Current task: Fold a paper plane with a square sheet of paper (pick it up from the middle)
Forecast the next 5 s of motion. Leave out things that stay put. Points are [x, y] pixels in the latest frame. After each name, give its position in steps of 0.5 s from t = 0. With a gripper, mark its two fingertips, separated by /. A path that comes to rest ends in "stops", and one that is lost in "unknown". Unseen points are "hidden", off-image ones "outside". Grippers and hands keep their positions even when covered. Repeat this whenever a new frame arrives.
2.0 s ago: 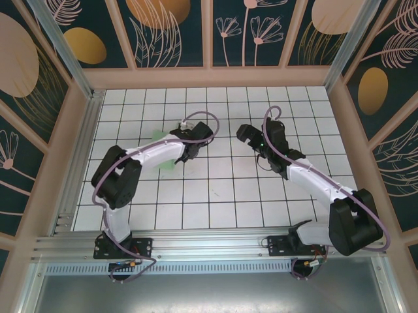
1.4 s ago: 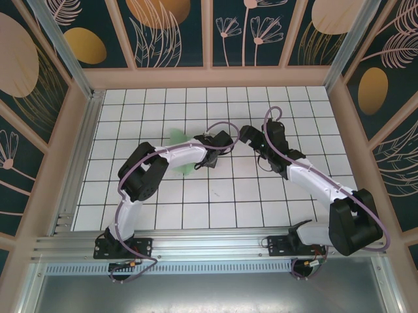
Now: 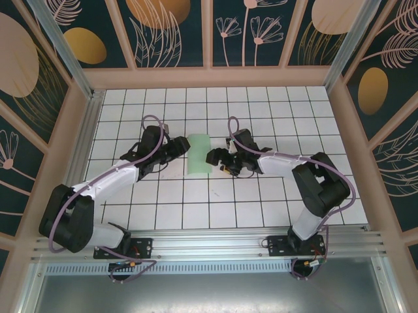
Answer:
green sheet of paper: [199, 155] [199, 155] [199, 155] [199, 155] [199, 156] [201, 163] [199, 162] [196, 161] stops
robot's left gripper: [177, 150]/[187, 144] [190, 159]/[193, 157] [190, 164]/[192, 162] [189, 164]/[192, 162] [190, 162]/[194, 159] [194, 151]/[197, 149] [191, 156]/[194, 155] [190, 159]/[192, 158] stops
robot's right gripper: [207, 161]/[221, 168] [206, 162]/[219, 169] [203, 163]/[214, 170] [199, 165]/[208, 170] [205, 172]/[206, 172] [213, 180]/[214, 181] [209, 176]/[209, 176] [201, 172]/[201, 172] [194, 167]/[194, 167] stops

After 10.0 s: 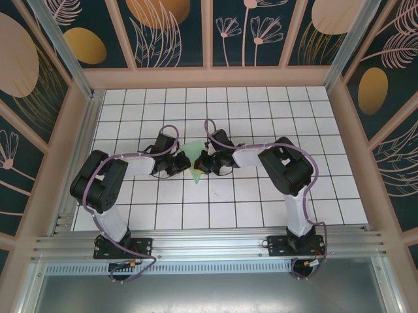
robot's left gripper: [189, 166]/[190, 166] [189, 166]/[189, 165] [189, 166]/[189, 165] [189, 165]/[189, 165] [189, 165]/[189, 165] [188, 165]/[188, 165] [188, 165]/[188, 165] [183, 158]/[186, 156] [192, 176]/[192, 176] [194, 180]/[194, 179] [194, 179]/[194, 179]
robot's right gripper: [195, 169]/[195, 169] [194, 168]/[194, 168] [194, 178]/[194, 178] [195, 180]/[196, 180] [194, 182]/[194, 182] [199, 168]/[200, 168] [197, 171]/[197, 171] stops

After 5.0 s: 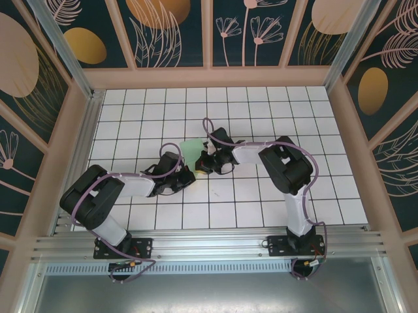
robot's left gripper: [194, 179]/[194, 179] [192, 180]/[192, 180] [194, 172]/[195, 172] [193, 175]/[193, 175] [193, 175]/[193, 175] [193, 175]/[193, 175] [192, 175]/[193, 175] [191, 176]/[192, 176] [186, 165]/[193, 164] [186, 166]/[188, 165] [183, 167]/[183, 167]
robot's right gripper: [196, 170]/[196, 170] [198, 166]/[199, 166] [196, 167]/[196, 167] [197, 166]/[197, 166] [205, 145]/[206, 145] [196, 164]/[196, 164] [199, 166]/[199, 166] [216, 146]/[217, 146] [213, 153]/[226, 160] [211, 149]/[224, 157] [205, 151]/[214, 157]

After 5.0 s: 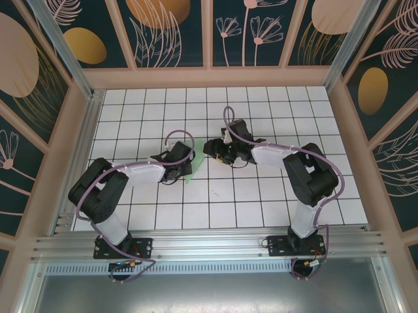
green sheet of paper: [193, 158] [193, 158] [193, 158] [193, 158] [201, 159] [210, 160] [220, 161] stops
robot's left gripper: [182, 167]/[183, 167] [182, 168]/[183, 168] [182, 168]/[182, 168] [182, 168]/[183, 168] [182, 168]/[182, 168] [180, 160]/[187, 157] [196, 168]/[208, 170] [207, 173]/[215, 180] [210, 174]/[215, 181] [212, 173]/[214, 176] [212, 175]/[213, 176]
robot's right gripper: [204, 151]/[214, 157] [197, 159]/[204, 162] [197, 159]/[205, 162] [196, 159]/[201, 162] [194, 161]/[198, 163] [206, 161]/[206, 161] [223, 165]/[223, 165] [224, 168]/[224, 168] [223, 168]/[223, 168] [222, 168]/[223, 169] [217, 158]/[226, 166]

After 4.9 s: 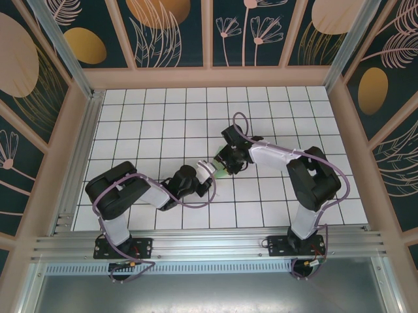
robot's left gripper: [213, 175]/[213, 175] [212, 176]/[212, 176] [207, 173]/[207, 173] [206, 174]/[207, 174] [205, 174]/[207, 174] [203, 167]/[209, 167] [204, 169]/[209, 168] [197, 162]/[201, 162] [202, 164]/[204, 163] [207, 171]/[207, 171] [205, 171]/[205, 170]
robot's right gripper: [218, 162]/[225, 169] [226, 149]/[234, 156] [222, 160]/[227, 163] [217, 162]/[223, 165] [216, 162]/[223, 166] stops

